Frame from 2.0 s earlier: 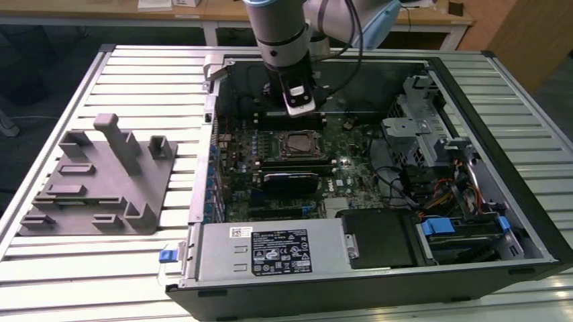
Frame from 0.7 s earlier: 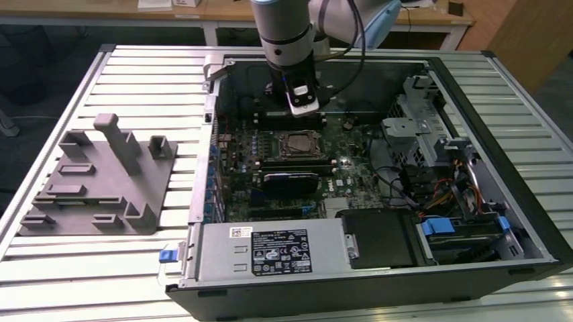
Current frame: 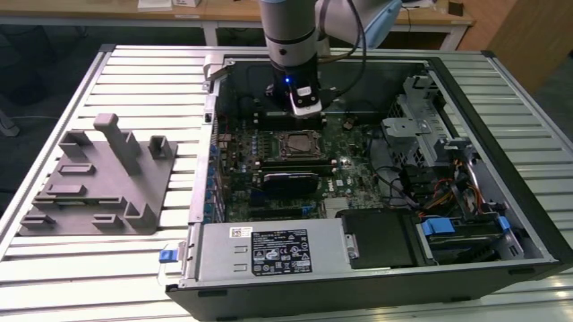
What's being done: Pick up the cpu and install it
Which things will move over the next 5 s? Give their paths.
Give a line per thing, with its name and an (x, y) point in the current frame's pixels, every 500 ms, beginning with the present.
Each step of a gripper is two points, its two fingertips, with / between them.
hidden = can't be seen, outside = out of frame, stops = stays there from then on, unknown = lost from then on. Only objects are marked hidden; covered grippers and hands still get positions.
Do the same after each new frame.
gripper: (302, 131)/(301, 131) (300, 134)/(300, 134) (299, 137)/(299, 137) (300, 141)/(300, 141) (301, 145)/(301, 145) (301, 148)/(301, 148) (301, 148)/(301, 148) (302, 145)/(301, 145) stops

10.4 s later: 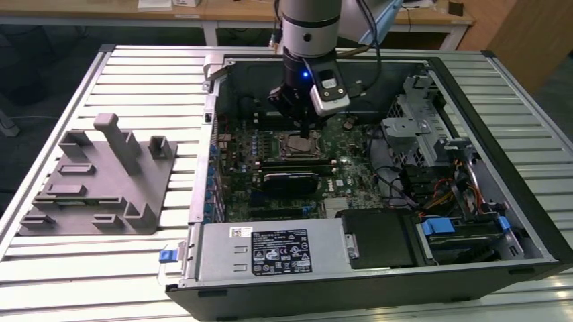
gripper: (306, 143)/(305, 143) (305, 146)/(304, 146) (305, 148)/(304, 148) (305, 151)/(305, 151) (305, 154)/(305, 154) (305, 154)/(305, 154) (304, 155)/(304, 155) (303, 156)/(303, 156) (302, 157)/(301, 157) (295, 158)/(295, 158) (293, 159)/(293, 159)

